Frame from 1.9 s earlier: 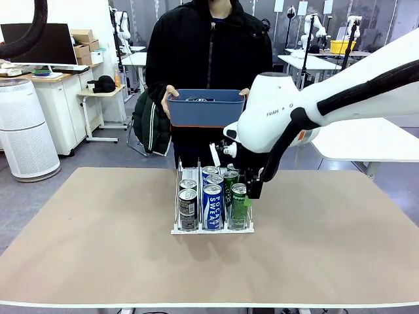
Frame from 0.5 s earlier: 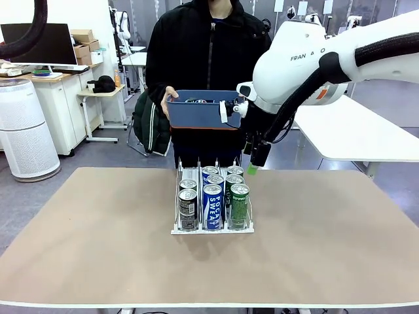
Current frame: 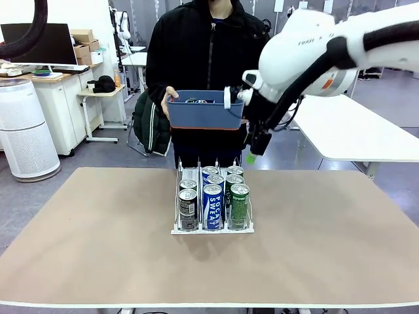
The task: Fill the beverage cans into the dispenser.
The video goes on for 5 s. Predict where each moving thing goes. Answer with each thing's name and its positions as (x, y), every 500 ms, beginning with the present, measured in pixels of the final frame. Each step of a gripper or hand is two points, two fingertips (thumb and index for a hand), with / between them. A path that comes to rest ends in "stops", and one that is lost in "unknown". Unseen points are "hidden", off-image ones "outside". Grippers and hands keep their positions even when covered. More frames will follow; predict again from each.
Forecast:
black beverage can: (199, 106) (200, 105) (200, 105) (200, 105) (200, 105) (199, 105) (198, 105) (196, 104) (189, 78) (158, 57) (134, 67)
blue plastic bin: (205, 110) (206, 109) (206, 109) (207, 108) (207, 108) (207, 108) (207, 107) (206, 107) (208, 105) (209, 102) (208, 99)
hand on the left: (177, 97)/(168, 114) (177, 96)/(168, 113) (179, 96)/(169, 113) (179, 95)/(170, 113) (179, 94)/(170, 113) (180, 90)/(167, 115) (192, 94)/(191, 104) (195, 97)/(198, 102) (187, 75)/(189, 80) (165, 55)/(155, 64) (145, 61)/(130, 77)
robot's right gripper: (245, 145)/(246, 163) (283, 71)/(278, 84) (318, 16)/(315, 23) outside outside/(335, 1) outside/(337, 7) stops

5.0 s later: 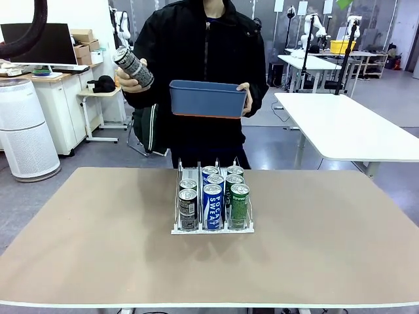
black beverage can: (134, 67) (137, 70) (139, 75) stops
hand on the left: (145, 61)/(130, 77) (148, 63)/(133, 80) (152, 69)/(135, 86) (150, 70)/(132, 85) stops
robot's left gripper: outside outside outside outside outside (117, 1)/outside (115, 17)/(100, 8) (118, 45)/(104, 36) (124, 62)/(111, 52) (131, 69)/(117, 57) (131, 70)/(118, 58)

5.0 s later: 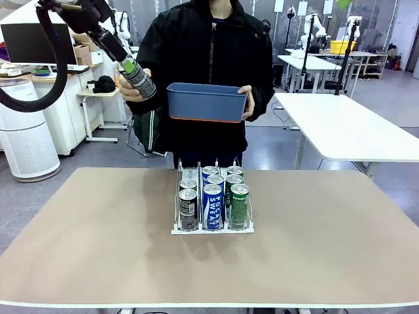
robot's left gripper: (131, 70)/(118, 58) (134, 74)/(122, 63) (136, 78)/(124, 68) (140, 81)/(127, 71) (141, 83)/(129, 73) (142, 84)/(135, 77) (140, 81)/(138, 80) (140, 81)/(135, 77) stops

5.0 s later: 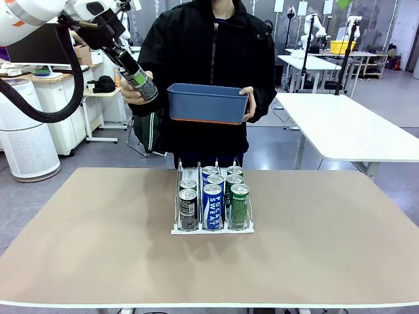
black beverage can: (139, 80) (139, 80) (139, 80) (139, 80) (140, 84) (142, 93) (153, 116) (159, 125) (166, 131) (183, 146) (192, 171)
hand on the left: (151, 74)/(134, 90) (151, 73)/(128, 91) (152, 71)/(116, 94) (149, 73)/(120, 97) (163, 88)/(167, 113) (167, 87)/(168, 110) (170, 87)/(171, 108) (171, 86)/(170, 107) (173, 85)/(171, 107) outside outside
robot's left gripper: (142, 82)/(135, 76) (142, 82)/(135, 76) (142, 82)/(135, 76) (142, 82)/(135, 76) (142, 82)/(135, 76) (146, 91)/(137, 86) (157, 114)/(146, 108) (168, 127)/(156, 121) (170, 129)/(157, 124) (193, 145)/(177, 140) (203, 173)/(188, 165)

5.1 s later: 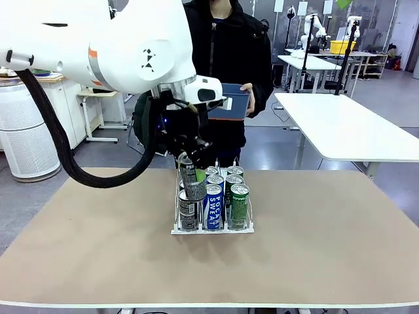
black beverage can: (192, 177) (189, 199) (189, 202) (189, 204) (189, 205) (190, 209) (187, 206) (187, 203) (184, 200) (185, 199) (188, 206)
robot's left gripper: (202, 178)/(187, 170) (197, 200)/(185, 191) (197, 203)/(185, 195) (196, 206)/(184, 197) (195, 208)/(184, 198) (199, 213)/(185, 204) (194, 209)/(180, 200) (196, 206)/(181, 199) (192, 202)/(177, 196) (193, 199)/(178, 193) (197, 207)/(182, 201)

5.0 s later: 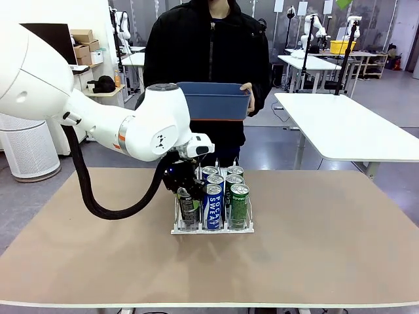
robot's left gripper: (197, 207)/(182, 201) (197, 211)/(183, 205) (199, 210)/(181, 203) (202, 198)/(177, 190) (202, 197)/(177, 190) (202, 197)/(177, 190) (193, 186)/(167, 179) (160, 139)/(140, 131) (117, 89)/(108, 83) (104, 56)/(94, 50) (107, 60)/(97, 54)

